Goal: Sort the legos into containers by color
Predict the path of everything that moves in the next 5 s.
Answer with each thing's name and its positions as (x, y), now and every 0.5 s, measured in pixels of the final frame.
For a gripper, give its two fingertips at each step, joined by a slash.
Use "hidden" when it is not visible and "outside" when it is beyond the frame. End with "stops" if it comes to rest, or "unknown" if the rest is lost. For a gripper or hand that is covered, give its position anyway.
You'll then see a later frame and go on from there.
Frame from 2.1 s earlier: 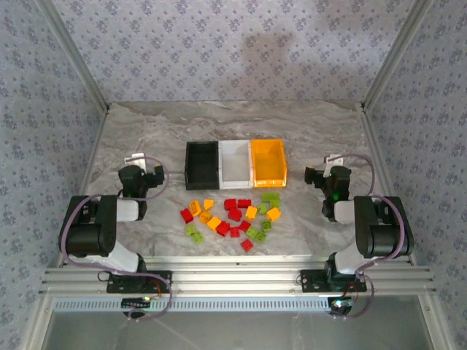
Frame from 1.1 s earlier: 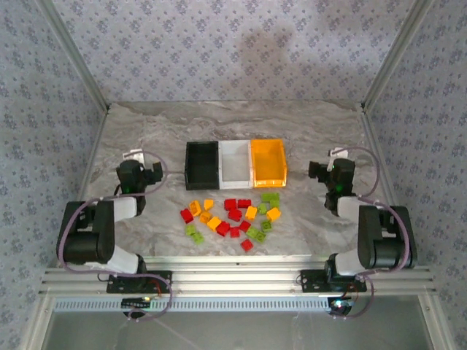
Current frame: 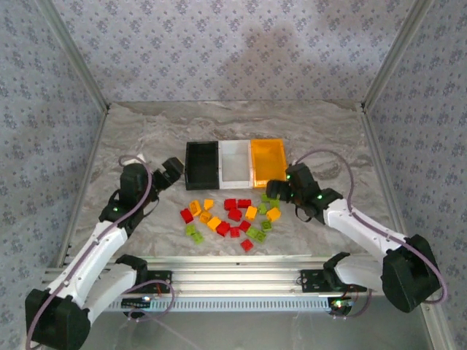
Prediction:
orange lego brick: (274, 214) hidden hidden hidden (235, 166) hidden (232, 157) stops
red lego brick: (187, 215) (187, 215) (187, 215) (187, 215) (187, 215) (187, 215) (186, 216) (192, 189) (203, 167) (208, 162) (204, 160)
robot's left gripper: (163, 175)/(178, 162) (173, 197)/(191, 186) (174, 199)/(192, 188) (172, 200)/(191, 188) (168, 206)/(188, 196) (175, 212)/(192, 205) (182, 216)/(191, 213) (183, 196)/(189, 194) (204, 161)/(210, 158) (202, 152)/(225, 145) (192, 183)/(216, 180)
robot's right gripper: (272, 187)/(296, 190) (267, 214)/(287, 212) (270, 215)/(282, 213) (259, 193)/(270, 191) (230, 160)/(241, 159) (226, 157)/(244, 155) (233, 161)/(252, 160) (245, 168)/(264, 168) (265, 187)/(284, 188) (272, 197)/(293, 200) (271, 201)/(288, 204)

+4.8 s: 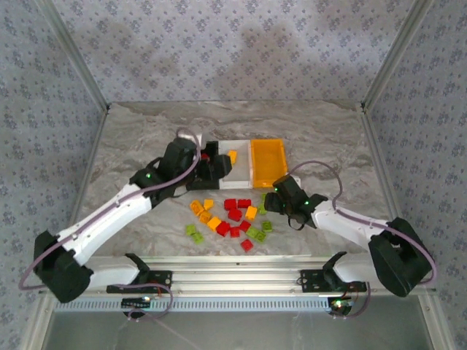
robot's left gripper: (204, 163)/(228, 161) (184, 188)/(208, 184) (178, 193)/(203, 188) (174, 199)/(199, 193) (172, 204)/(195, 198) (180, 214)/(201, 209) (178, 232)/(198, 230) (178, 232)/(192, 230) (183, 227)/(191, 226) (237, 166)/(244, 166) (268, 154)/(277, 154)
robot's right gripper: (270, 201)/(289, 204) (268, 200)/(284, 202) (276, 201)/(283, 202) (268, 162)/(275, 163) (259, 152)/(277, 155) (259, 167)/(277, 169) (264, 178)/(282, 181) (264, 178)/(283, 180) (266, 180)/(285, 183) (277, 188)/(296, 193) (285, 196)/(304, 201)

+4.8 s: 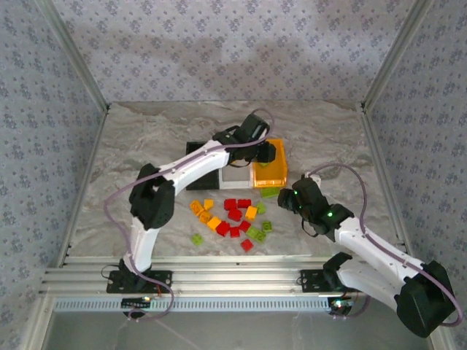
green lego brick: (267, 227) (267, 227) (267, 227) (268, 227) (272, 229) (276, 230) hidden hidden hidden (266, 174) hidden
robot's left gripper: (265, 154)/(271, 155) (266, 151)/(283, 152) (238, 167)/(262, 170) (204, 192)/(228, 194) (197, 195)/(223, 196) (192, 198)/(217, 198) (187, 199)/(212, 198) (184, 201)/(209, 199) (183, 202)/(208, 200) (175, 210)/(200, 207) (184, 230)/(207, 232)
robot's right gripper: (284, 195)/(303, 200) (284, 195)/(303, 201) (265, 215)/(284, 216) (268, 220)/(282, 220) (268, 216)/(288, 217) (273, 223)/(285, 223) (268, 226)/(287, 226) (276, 228)/(285, 228) (270, 171)/(277, 173) (261, 155)/(277, 158) (260, 172)/(278, 175)

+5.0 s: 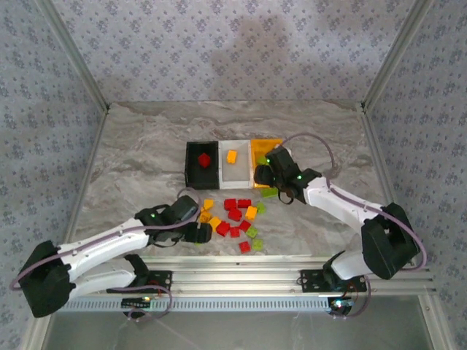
green lego brick: (197, 239) hidden hidden hidden hidden hidden (261, 170) stops
robot's left gripper: (184, 230)/(207, 232) (184, 240)/(201, 243) (184, 240)/(196, 242) (193, 231)/(201, 233) (230, 187)/(238, 189) (263, 157)/(270, 159) (258, 152)/(279, 157) (212, 192)/(236, 195) (197, 200)/(222, 202) (196, 201)/(221, 201) (190, 204)/(215, 204)
robot's right gripper: (260, 173)/(278, 176) (265, 173)/(283, 177) (266, 175)/(284, 178) (268, 174)/(286, 178) (281, 182)/(299, 187) (287, 188)/(305, 194) (280, 192)/(299, 197) (261, 205)/(276, 206) (270, 202)/(283, 204) (267, 204)/(279, 204) (267, 184)/(273, 185)

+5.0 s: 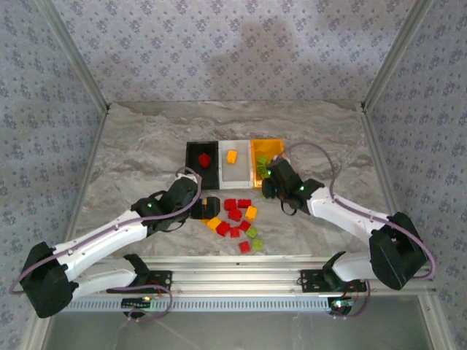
orange lego brick: hidden (196, 208) hidden hidden hidden hidden hidden hidden hidden (238, 163) (238, 163)
robot's left gripper: (191, 203)/(216, 204) (185, 208)/(210, 207) (184, 207)/(206, 205) (188, 205)/(203, 203) (183, 210)/(195, 207) (178, 212)/(187, 210) (197, 188)/(205, 187) (233, 160)/(242, 160) (229, 157)/(251, 156) (201, 189)/(225, 187) (188, 200)/(212, 198)
robot's right gripper: (267, 185)/(273, 186) (262, 155)/(273, 157) (256, 152)/(273, 155) (259, 157)/(276, 159) (260, 160)/(277, 162) (260, 161)/(277, 164) (266, 171)/(282, 174) (271, 182)/(288, 187) (258, 193)/(277, 196) (246, 207)/(265, 209) (258, 212)/(267, 213)

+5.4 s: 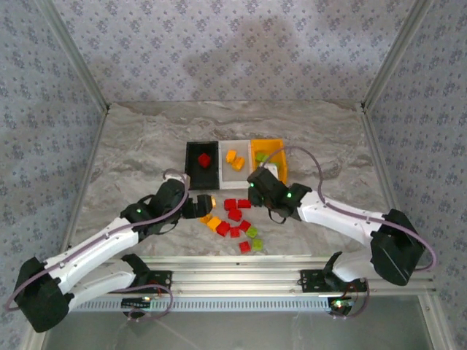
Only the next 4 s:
red lego brick: (235, 214) (235, 214) (235, 214) hidden hidden hidden hidden (204, 171) (203, 170)
robot's left gripper: (183, 204)/(208, 201) (179, 208)/(203, 205) (189, 207)/(212, 207) (221, 209)/(240, 216) (226, 210)/(241, 217) (229, 211)/(238, 216) (196, 174)/(206, 174) (193, 164)/(211, 163) (189, 170)/(214, 169)
robot's right gripper: (254, 192)/(262, 193) (233, 163)/(243, 163) (235, 161)/(254, 163) (260, 173)/(279, 177) (270, 171)/(289, 176) (273, 171)/(292, 177) (273, 173)/(293, 179) (270, 180)/(289, 185) (240, 198)/(262, 199)

